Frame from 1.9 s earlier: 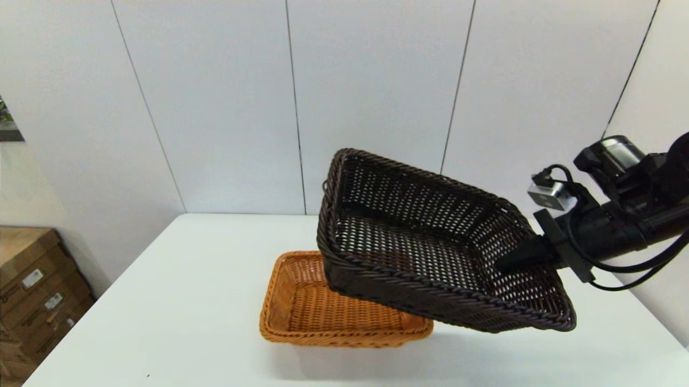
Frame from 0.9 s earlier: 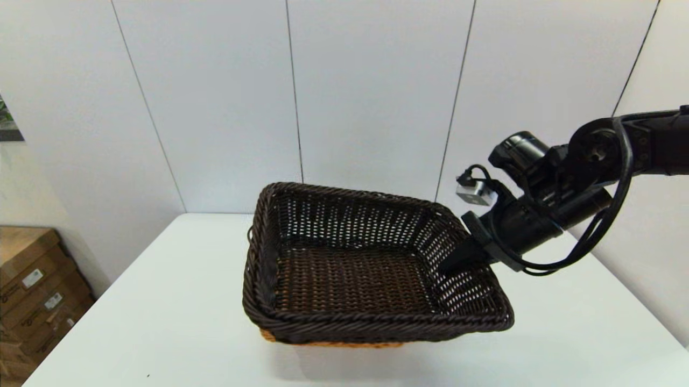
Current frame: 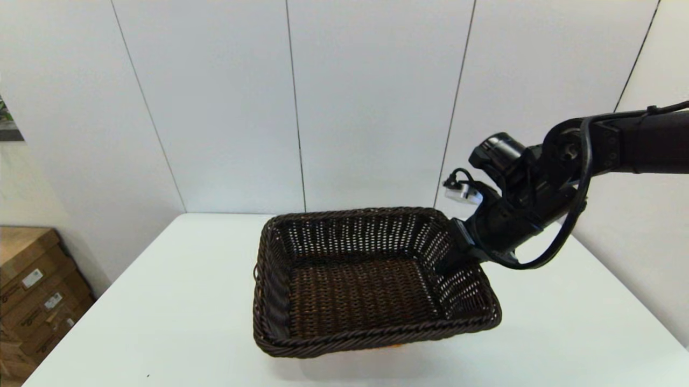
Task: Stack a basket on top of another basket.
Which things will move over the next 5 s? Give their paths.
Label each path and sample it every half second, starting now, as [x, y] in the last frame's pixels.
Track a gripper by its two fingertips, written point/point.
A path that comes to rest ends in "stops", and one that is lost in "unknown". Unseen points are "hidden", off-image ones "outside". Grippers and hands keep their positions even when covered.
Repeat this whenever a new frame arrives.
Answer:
dark brown wicker basket: [370, 283] [367, 280] [361, 278] [354, 276] [343, 272] [336, 270] [334, 272] [335, 267] [338, 267] stops
robot's right gripper: [437, 270]/[443, 271] [434, 268]/[440, 269] [434, 259]/[440, 261] [425, 261]/[431, 262] [411, 261]/[417, 262] [400, 262]/[406, 264] [398, 264]/[404, 266] [399, 262]/[405, 264] [401, 263]/[407, 265] [402, 265]/[408, 267] [403, 268]/[409, 270]

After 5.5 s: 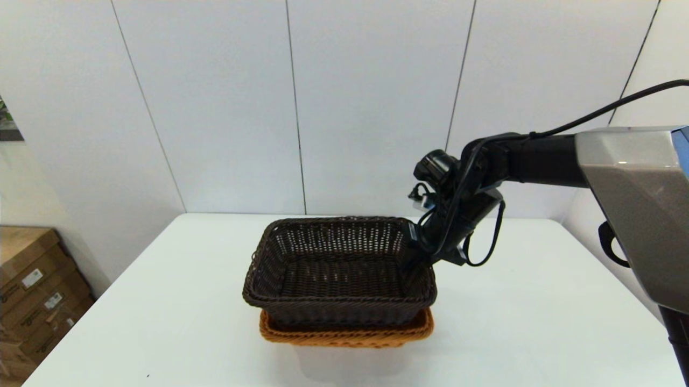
robot's right gripper: [403, 268]/[409, 271] [401, 270]/[413, 274] [391, 266]/[423, 277] [397, 255]/[436, 269] [412, 240]/[456, 256] [474, 222]/[524, 238] [586, 236]/[651, 248] outside outside outside outside

